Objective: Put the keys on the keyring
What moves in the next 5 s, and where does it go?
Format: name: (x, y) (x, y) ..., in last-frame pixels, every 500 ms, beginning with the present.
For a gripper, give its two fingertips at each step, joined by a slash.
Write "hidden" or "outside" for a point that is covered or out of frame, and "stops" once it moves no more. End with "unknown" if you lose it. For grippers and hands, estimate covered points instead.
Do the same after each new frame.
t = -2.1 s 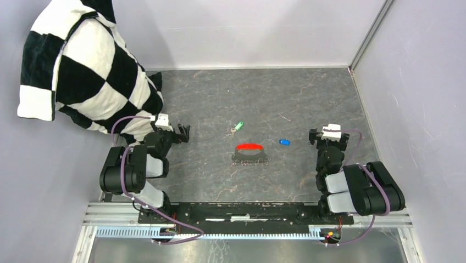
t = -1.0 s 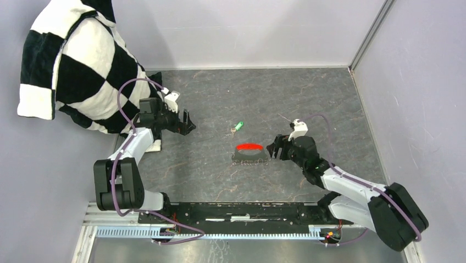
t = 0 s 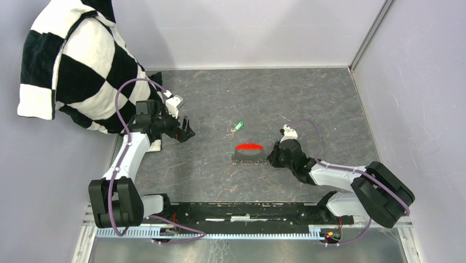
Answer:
metal keyring holder with red handle: (250, 154) (230, 158) (210, 161) (216, 159) (211, 154) (205, 168) (207, 172) (206, 175) (206, 172) (207, 164) (209, 166)
robot's left gripper: (181, 124)/(194, 133) (188, 116)/(198, 131) (201, 127)/(205, 148) (203, 147)/(203, 160) (204, 151)/(204, 158) (205, 154)/(205, 155) (205, 156)/(205, 159) (204, 158)/(204, 162) (204, 158)/(204, 160) (205, 157)/(205, 161) (205, 157)/(205, 157)
robot's right gripper: (268, 157)/(269, 157) (246, 133)/(246, 133) (221, 147)/(221, 147) (211, 151)/(211, 151) (206, 154)/(206, 154) (204, 154)/(204, 154) (203, 157)/(203, 157) (202, 158)/(202, 158) (202, 158)/(202, 158) (202, 158)/(202, 158) (202, 162)/(202, 157)

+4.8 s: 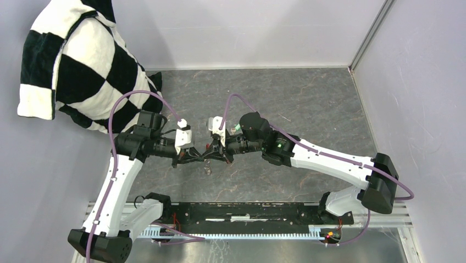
metal keyring holder with red handle: (208, 158) (211, 177) (211, 177) (211, 176) (211, 176) (211, 175) (211, 174) (209, 165) (207, 166) (205, 168) (205, 173)
robot's left gripper: (205, 159)/(205, 159) (206, 156)/(206, 156) (205, 155)/(205, 159) (202, 150)/(202, 159) (202, 148)/(202, 158) (201, 148)/(202, 157) (199, 148)/(200, 159) (198, 145)/(198, 157) (197, 160)/(196, 169) (197, 155)/(196, 164) (198, 155)/(199, 166)
robot's right gripper: (202, 157)/(202, 157) (212, 160)/(211, 152) (221, 170)/(225, 159) (219, 170)/(227, 163) (217, 160)/(223, 155) (220, 159)/(220, 159) (216, 156)/(216, 156) (208, 161)/(208, 161) (203, 163)/(203, 163) (204, 167)/(204, 167) (201, 165)/(201, 165)

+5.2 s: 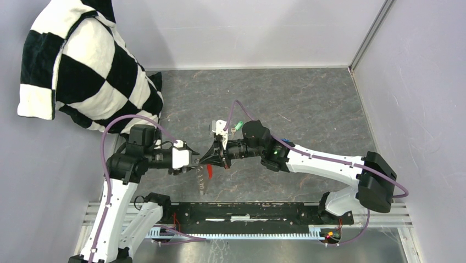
metal keyring holder with red handle: (205, 177) (203, 164) (203, 167) (202, 169) (204, 169) (203, 169) (204, 167) (209, 162) (209, 163) stops
robot's left gripper: (200, 155)/(200, 167) (200, 155)/(200, 167) (198, 151)/(198, 160) (198, 157)/(198, 162) (199, 159)/(199, 163) (198, 163)/(198, 163) (200, 163)/(200, 163) (204, 157)/(204, 157) (204, 158)/(204, 158) stops
robot's right gripper: (200, 161)/(200, 161) (200, 157)/(200, 157) (202, 160)/(202, 160) (202, 162)/(202, 162) (200, 162)/(200, 162) (200, 163)/(200, 163) (215, 168)/(214, 157) (219, 164)/(220, 154) (211, 165)/(211, 155) (204, 160)/(204, 159) (205, 154)/(205, 154)

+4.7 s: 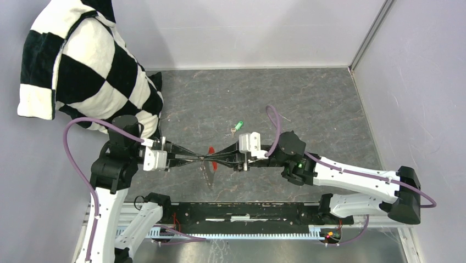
robot's right gripper: (204, 157)/(204, 157) (206, 156)/(206, 156) (206, 158)/(206, 158) (204, 159)/(204, 159) (202, 160)/(202, 160) (201, 160)/(201, 160) (216, 167)/(216, 152) (219, 149)/(222, 138) (238, 136)/(245, 129) (234, 130)/(237, 124) (231, 129)/(234, 123)

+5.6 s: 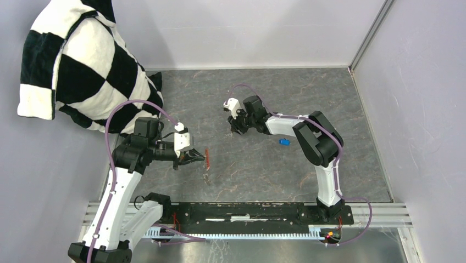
key with green tag: (234, 128) (234, 126) (234, 125) (233, 126) (234, 133) (234, 133) (235, 134) (235, 139) (234, 153) (227, 164) (238, 170)
robot's right gripper: (232, 129)/(234, 125) (233, 131)/(233, 131) (236, 145)/(239, 139) (226, 123)/(228, 119) (238, 127)/(240, 126) (237, 127)/(241, 122) (234, 129)/(237, 123) (235, 136)/(235, 136) (236, 147)/(236, 147) (228, 157)/(228, 157) (239, 163)/(239, 163)

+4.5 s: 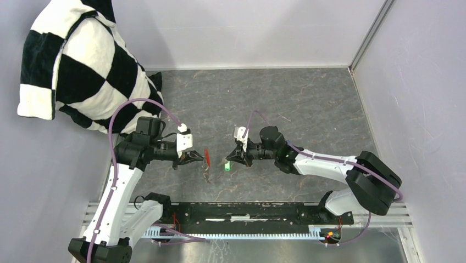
key with green tag: (226, 165) (239, 170) (241, 167) (242, 166) (242, 166) (242, 166) (242, 166) (241, 164) (241, 163) (241, 159) (239, 152)
robot's right gripper: (228, 157)/(228, 157) (239, 164)/(239, 162) (237, 152)/(249, 136) (240, 160)/(247, 153) (241, 162)/(250, 157) (249, 158)/(256, 156) (248, 164)/(252, 162) (247, 159)/(247, 159) (246, 158)/(246, 158) (245, 153)/(245, 153) (238, 145)/(239, 144)

